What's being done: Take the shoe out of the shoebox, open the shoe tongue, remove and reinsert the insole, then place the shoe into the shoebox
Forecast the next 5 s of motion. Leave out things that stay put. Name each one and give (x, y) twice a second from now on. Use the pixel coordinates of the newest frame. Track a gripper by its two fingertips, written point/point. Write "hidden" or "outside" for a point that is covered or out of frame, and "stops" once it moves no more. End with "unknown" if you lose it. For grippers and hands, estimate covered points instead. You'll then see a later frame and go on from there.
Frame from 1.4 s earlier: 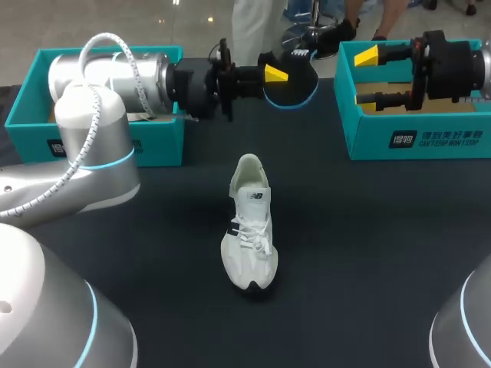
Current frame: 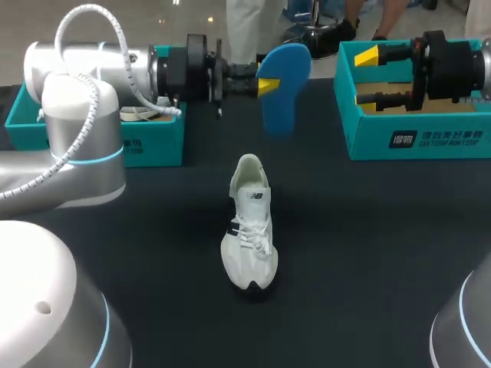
black and blue insole: (283, 86) (282, 91) (282, 97) (281, 102) (281, 105) (283, 108) (288, 108) stops
robot's left gripper: (277, 80)/(277, 83) (273, 77)/(273, 79) (273, 75)/(273, 75) (274, 79)/(274, 78) (273, 86)/(273, 84) (277, 87)/(277, 84) (281, 85)/(281, 83) stops
robot's right gripper: (354, 64)/(355, 99) (354, 64)/(355, 99) (354, 64)/(355, 99) (354, 64)/(355, 99) (354, 65)/(355, 99) (335, 61)/(354, 92) (320, 59)/(349, 84) (299, 57)/(339, 73) (288, 55)/(335, 65) (286, 56)/(336, 61) (265, 76)/(316, 77)

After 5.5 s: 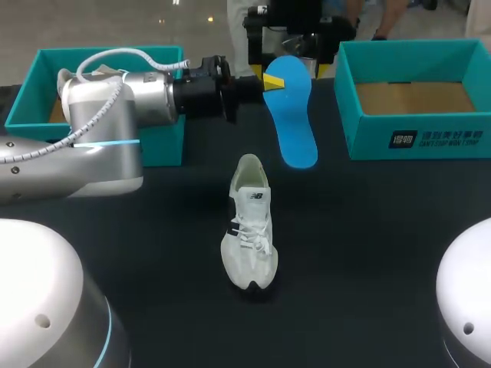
black and blue insole: (291, 110) (292, 111) (291, 111) (290, 111) (289, 110) (288, 108) (285, 106) (282, 103) (279, 100) (279, 94) (281, 85)
robot's left gripper: (283, 88)/(283, 86) (284, 89)/(283, 86) (283, 88)/(283, 86) (282, 88)/(282, 85) (282, 86)/(282, 84) (280, 86)/(279, 83) (278, 81)/(278, 79) (277, 80)/(277, 78) (273, 76)/(273, 74) (275, 77)/(275, 76) (275, 71)/(275, 71)
robot's right gripper: (263, 76)/(314, 76) (262, 76)/(313, 76) (268, 61)/(318, 71) (300, 63)/(342, 82) (310, 60)/(343, 86) (318, 59)/(342, 90) (335, 71)/(346, 105) (342, 78)/(344, 112) stops

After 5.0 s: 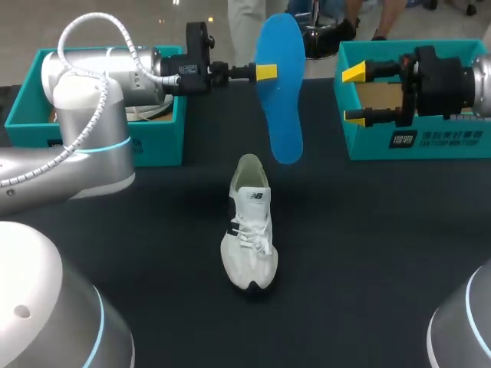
black and blue insole: (281, 85) (280, 83) (281, 88) (281, 93) (285, 100) (290, 97) (294, 93) (301, 89) (304, 88) (308, 87) (313, 86)
robot's left gripper: (275, 71)/(275, 71) (275, 78)/(275, 80) (276, 87)/(277, 90) (276, 92)/(276, 96) (277, 101)/(277, 104) (280, 103)/(280, 105) (287, 100)/(287, 103) (296, 97)/(295, 99) (298, 96)/(298, 98) (293, 90)/(293, 102) (269, 76)/(269, 110)
robot's right gripper: (342, 80)/(344, 114) (342, 80)/(344, 114) (342, 80)/(344, 114) (342, 80)/(344, 114) (342, 80)/(344, 114) (335, 81)/(339, 114) (315, 71)/(321, 105) (305, 81)/(310, 102) (304, 93)/(306, 99) (307, 95)/(307, 97) (315, 95)/(315, 97)

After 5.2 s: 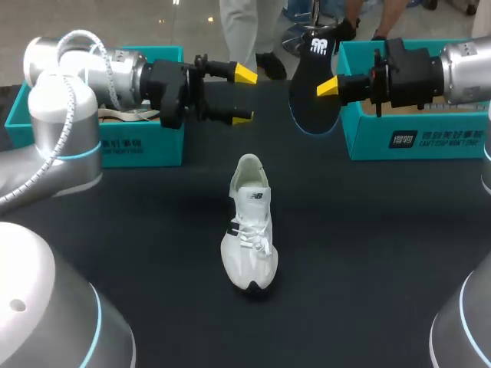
black and blue insole: (315, 85) (315, 82) (312, 84) (311, 84) (311, 80) (307, 54) (304, 52) (294, 53) (284, 53) (274, 58) (270, 60)
robot's left gripper: (255, 81)/(253, 114) (223, 95)/(215, 123) (199, 108)/(189, 130) (193, 113)/(183, 133) (190, 110)/(180, 130) stops
robot's right gripper: (317, 93)/(317, 95) (317, 90)/(317, 92) (314, 93)/(314, 95) (312, 94)/(313, 95) (311, 90)/(311, 91) (307, 67)/(308, 68) (304, 67)/(305, 68) (305, 67)/(306, 67) (289, 68)/(289, 68) (274, 79)/(275, 79) (272, 79)/(273, 80)

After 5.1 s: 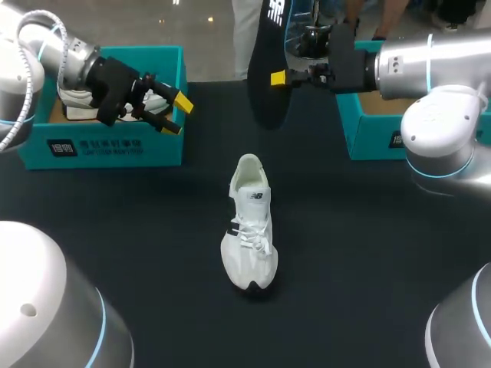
black and blue insole: (270, 60) (270, 60) (266, 80) (255, 93) (251, 96) (242, 108) (235, 120) (234, 124) (235, 121) (237, 123) (242, 124)
robot's right gripper: (272, 79)/(273, 80) (272, 79)/(273, 80) (268, 102)/(269, 103) (255, 115)/(256, 115) (253, 115)/(254, 115) (242, 128)/(243, 128) (236, 142)/(237, 142) (235, 146)/(236, 146) (236, 137)/(237, 137) (238, 145)/(238, 145) (240, 150)/(241, 150)

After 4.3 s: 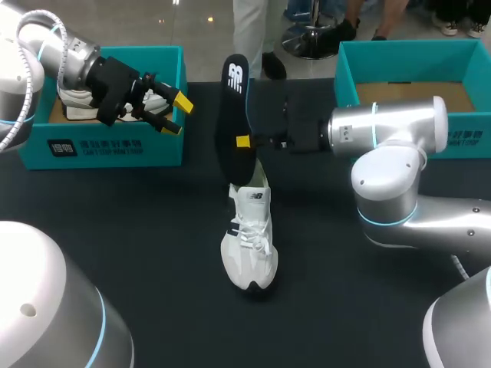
black and blue insole: (236, 123) (240, 123) (245, 124) (249, 127) (251, 130) (252, 139) (252, 150) (252, 154) (252, 158) (252, 161) (252, 163)
robot's right gripper: (237, 142)/(237, 141) (238, 151)/(239, 151) (245, 141)/(246, 140) (251, 148)/(252, 147) (251, 148)/(252, 148) (253, 157)/(254, 156) (252, 174)/(253, 174) (252, 186)/(252, 185) (250, 184)/(255, 181) (253, 169)/(255, 167) (255, 174)/(256, 174)

